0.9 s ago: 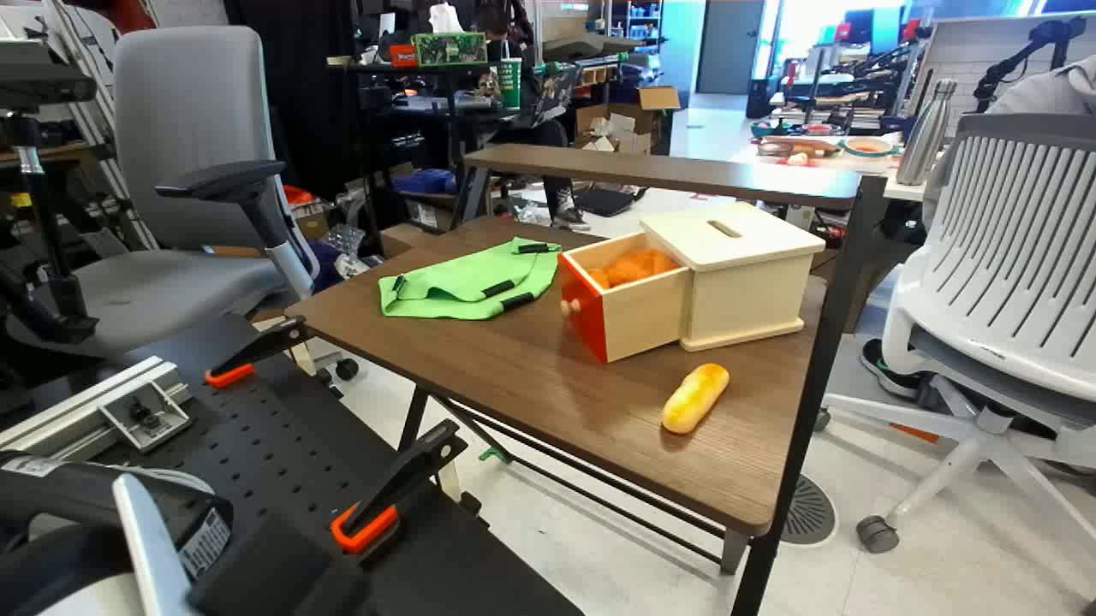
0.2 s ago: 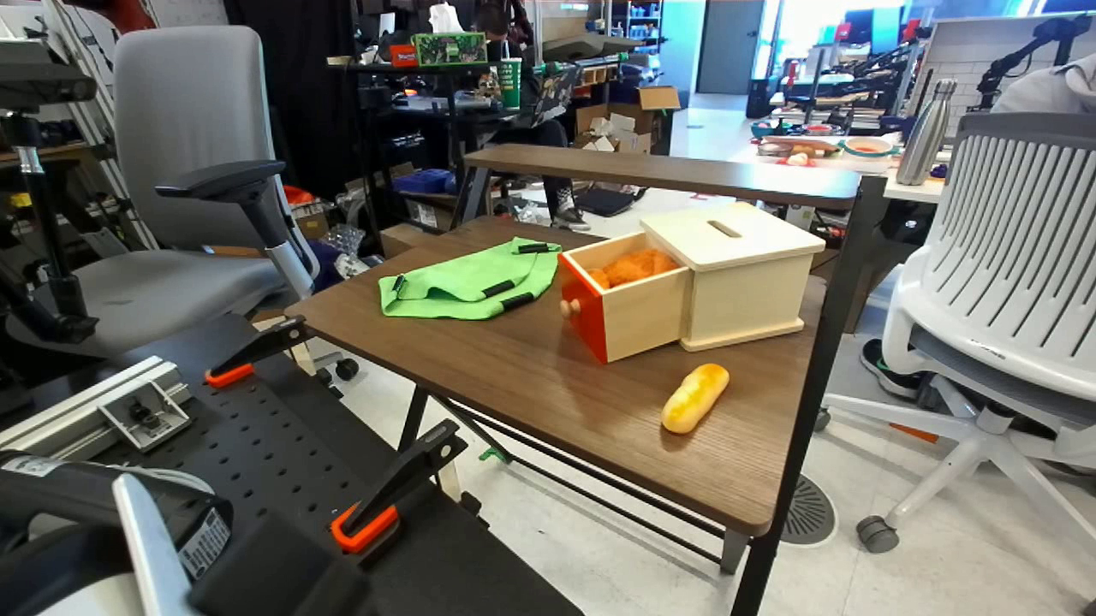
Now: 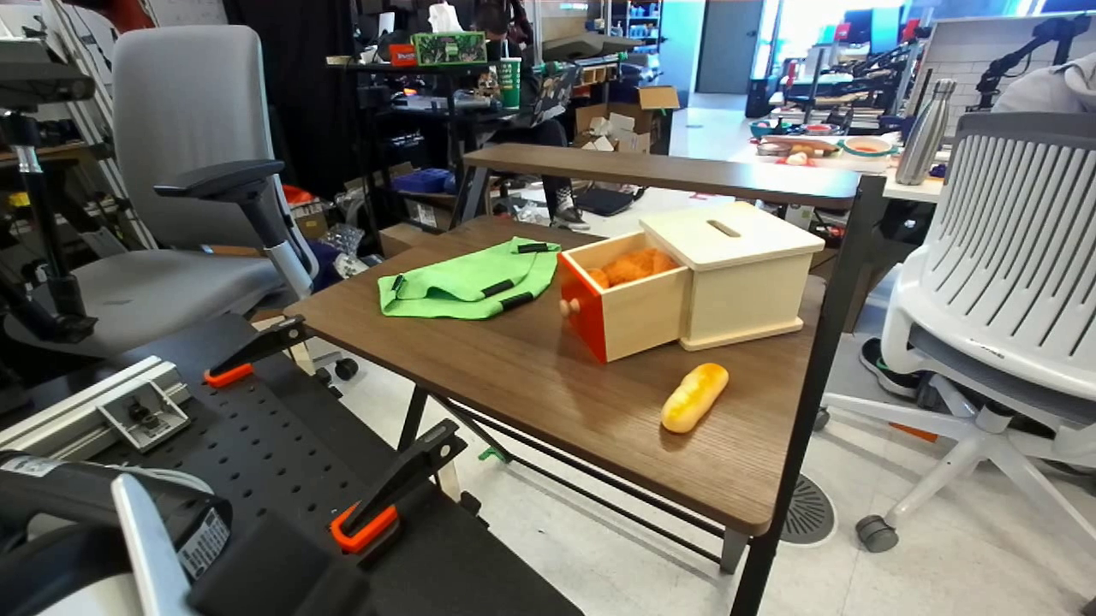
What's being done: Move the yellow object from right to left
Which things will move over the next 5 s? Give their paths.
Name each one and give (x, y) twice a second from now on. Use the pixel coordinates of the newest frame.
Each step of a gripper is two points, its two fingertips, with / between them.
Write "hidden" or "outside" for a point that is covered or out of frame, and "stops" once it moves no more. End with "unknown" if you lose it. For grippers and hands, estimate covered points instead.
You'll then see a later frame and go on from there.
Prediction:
yellow bread roll: (694, 397) (694, 397) (694, 397) (694, 397) (694, 397) (694, 397) (694, 397) (694, 397) (699, 398) (716, 383) (698, 334)
gripper: outside outside (637, 108)/(552, 97) (696, 283)/(618, 245) (708, 302)/(630, 263) (723, 326)/(645, 286) (738, 385)/(661, 342) (753, 412)/(678, 369) (735, 426)/(680, 391) (734, 406)/(707, 387) (730, 354)/(700, 336)

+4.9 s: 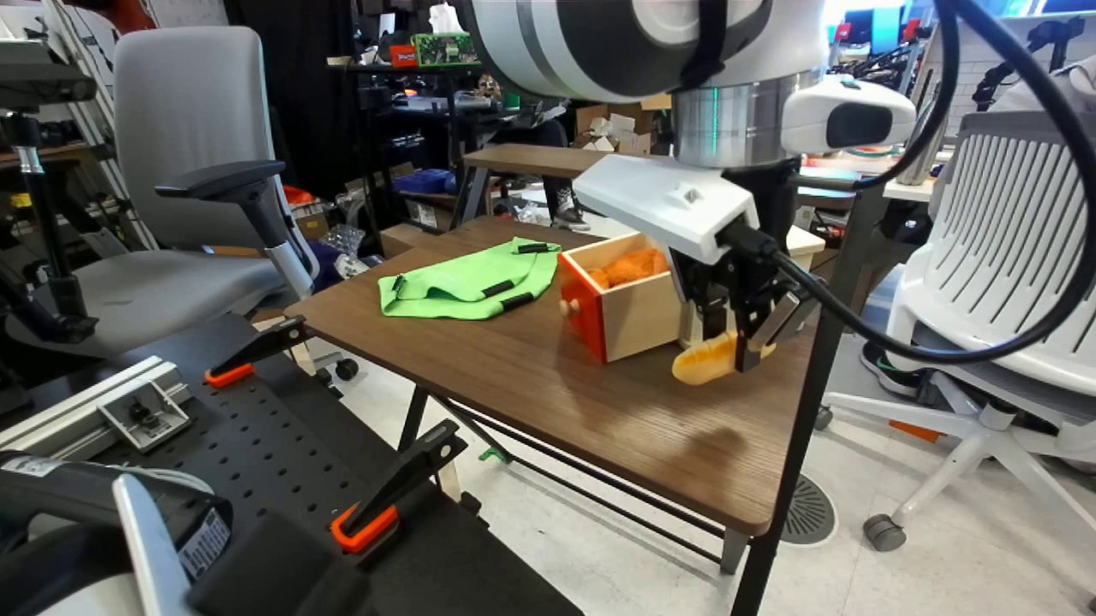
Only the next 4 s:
yellow bread roll: (721, 354) (635, 280) (548, 224) (520, 198) (542, 221) hidden hidden hidden hidden
gripper: (746, 368)/(716, 349) (655, 287)/(628, 276) (551, 220)/(530, 216) (533, 193)/(514, 190) (558, 223)/(541, 220) (588, 253)/(572, 250) (604, 271)/(588, 268) (604, 271)/(585, 268) (600, 253)/(561, 248)

